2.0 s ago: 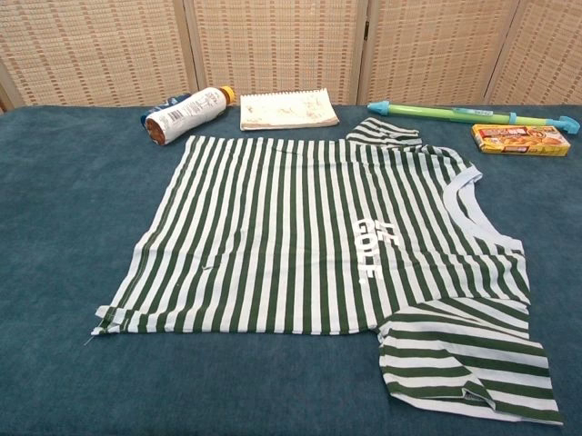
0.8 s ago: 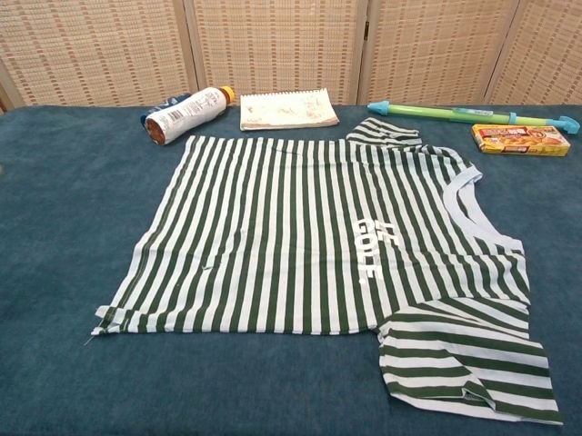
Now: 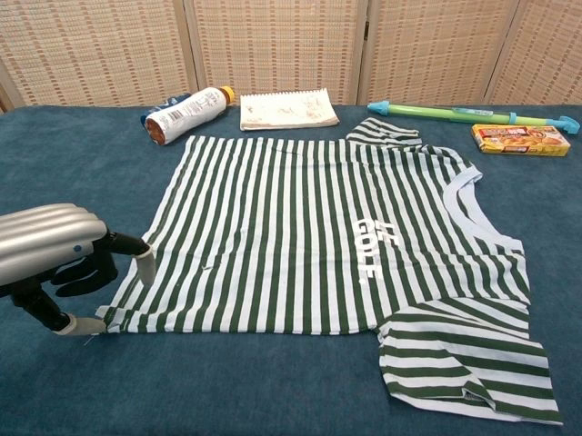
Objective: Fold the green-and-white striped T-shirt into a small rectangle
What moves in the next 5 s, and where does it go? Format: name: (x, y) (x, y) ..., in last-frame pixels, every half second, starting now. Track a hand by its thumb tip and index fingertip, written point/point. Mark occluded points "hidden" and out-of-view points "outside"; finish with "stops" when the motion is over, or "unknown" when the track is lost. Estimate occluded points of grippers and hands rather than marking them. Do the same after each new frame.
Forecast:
left robot hand: (105, 326)/(148, 284) (118, 333)/(161, 296) (129, 339)/(171, 302) (137, 332)/(173, 297) (149, 319)/(174, 301) (159, 304)/(172, 303) (164, 295)/(174, 302) (163, 296)/(173, 302) (163, 297)/(173, 302) stops
right robot hand: outside outside outside outside outside outside outside (578, 299)/(562, 249) (556, 333)/(523, 293) (529, 330)/(497, 296) (513, 324)/(484, 296)

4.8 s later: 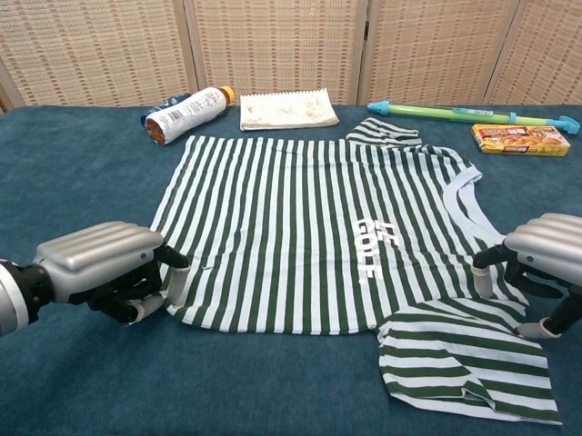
green-and-white striped T-shirt: (342, 256) (342, 256) (342, 256) (343, 253) (341, 269) (334, 287) (324, 308) (306, 333) (311, 316) (314, 296) (315, 284)
left robot hand: (163, 300)/(173, 303) (162, 301)/(172, 304) (163, 301)/(173, 304) (156, 288)/(166, 286) (112, 292)/(126, 290) outside outside outside (52, 282)/(66, 281) (92, 258)/(103, 257) (130, 233)/(140, 233)
right robot hand: (517, 329)/(485, 296) (507, 317)/(483, 295) (503, 305)/(491, 297) (506, 292)/(491, 284) (533, 301)/(513, 290) outside outside outside (577, 291)/(554, 276) (534, 259)/(519, 247) (496, 231)/(487, 220)

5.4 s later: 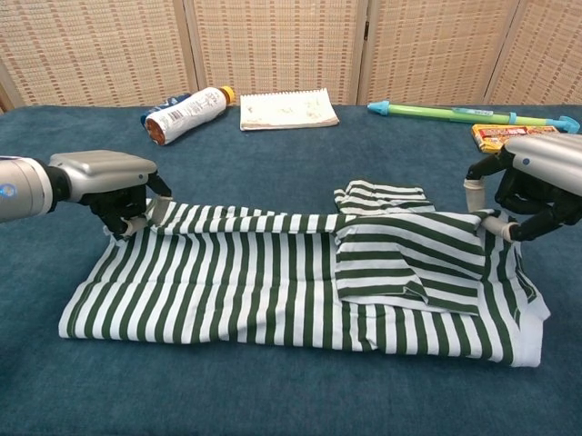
left robot hand: (145, 221)/(156, 223) (145, 218)/(156, 221) (145, 225)/(184, 192) (129, 214)/(171, 160) (107, 202)/(147, 140) (92, 207)/(132, 139) (88, 209)/(128, 141) (85, 208)/(125, 140) (76, 195)/(115, 124) (57, 197)/(95, 122) (43, 207)/(81, 131)
right robot hand: (484, 222)/(476, 212) (468, 217)/(461, 208) (467, 221)/(459, 212) (459, 225)/(428, 168) (470, 261)/(445, 225) (475, 303)/(459, 276) (462, 308)/(447, 287) (449, 301)/(440, 289) (439, 211)/(435, 203) (436, 166)/(434, 161) (423, 160)/(418, 150)

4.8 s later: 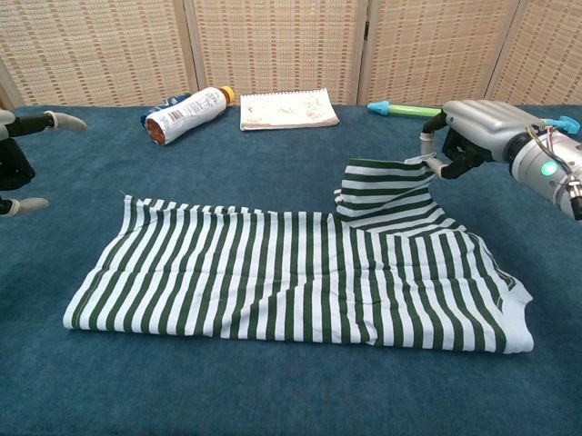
left robot hand: (47, 203)/(85, 127) (36, 212)/(74, 136) (32, 220)/(70, 145) (30, 224)/(69, 150) (30, 227)/(69, 154) (32, 228)/(70, 155) (24, 222)/(61, 146) (24, 223)/(63, 148) (24, 227)/(64, 152) (24, 222)/(65, 147) (32, 225)/(77, 174)
right robot hand: (427, 161)/(426, 155) (415, 159)/(405, 142) (398, 172)/(384, 154) (387, 186)/(375, 172) (385, 193)/(375, 183) (387, 194)/(385, 183) (384, 181)/(382, 168) (399, 201)/(394, 186) (407, 236)/(379, 210) (424, 234)/(383, 203) (479, 177)/(443, 153)

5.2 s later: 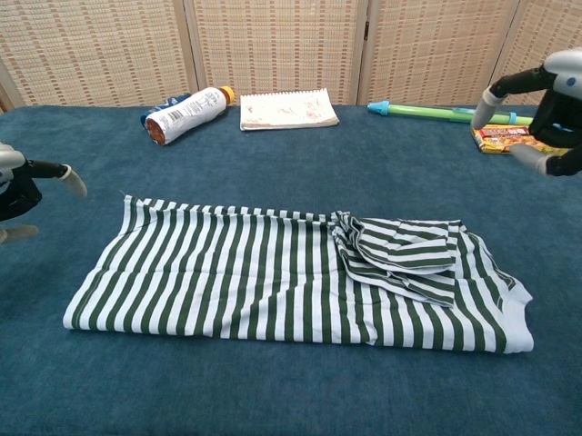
green-and-white striped T-shirt: (301, 278) (301, 278) (301, 278) (301, 278) (301, 278) (302, 278) (303, 276) (302, 275) (246, 268) (176, 261) (164, 262)
left robot hand: (37, 230)/(85, 195) (58, 252)/(111, 213) (83, 260)/(132, 224) (96, 263)/(146, 229) (106, 261)/(155, 230) (116, 254)/(147, 237) (128, 242)/(148, 239) (130, 232)/(152, 230) (72, 218)/(91, 215) (0, 203)/(13, 198) (14, 204)/(32, 200)
right robot hand: (509, 148)/(476, 127) (550, 144)/(512, 123) (562, 142)/(524, 121) (567, 143)/(528, 123) (571, 143)/(533, 123) (571, 143)/(534, 124) (571, 144)/(535, 127) (575, 139)/(539, 123) (564, 134)/(529, 118) (550, 130)/(516, 113) (575, 119)/(540, 103)

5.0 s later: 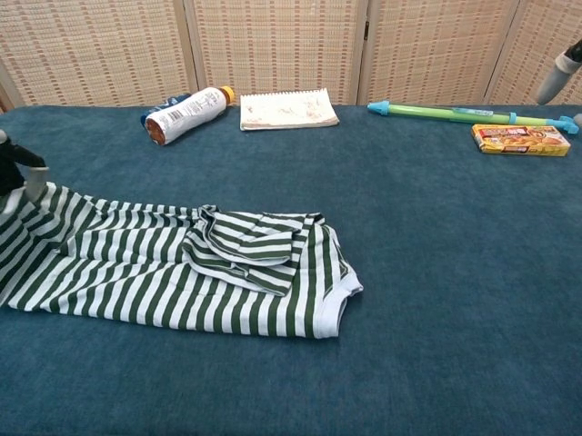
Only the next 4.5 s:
green-and-white striped T-shirt: (164, 262) (190, 261) (221, 263) (233, 265) (238, 268) stops
left robot hand: (14, 204)/(32, 200) (124, 188)/(142, 185) (204, 198)/(220, 196) (252, 217)/(268, 212) (284, 235)/(304, 224) (296, 243)/(335, 200) (290, 237)/(348, 155) (276, 224)/(332, 143) (299, 207)/(345, 122) (259, 192)/(298, 103)

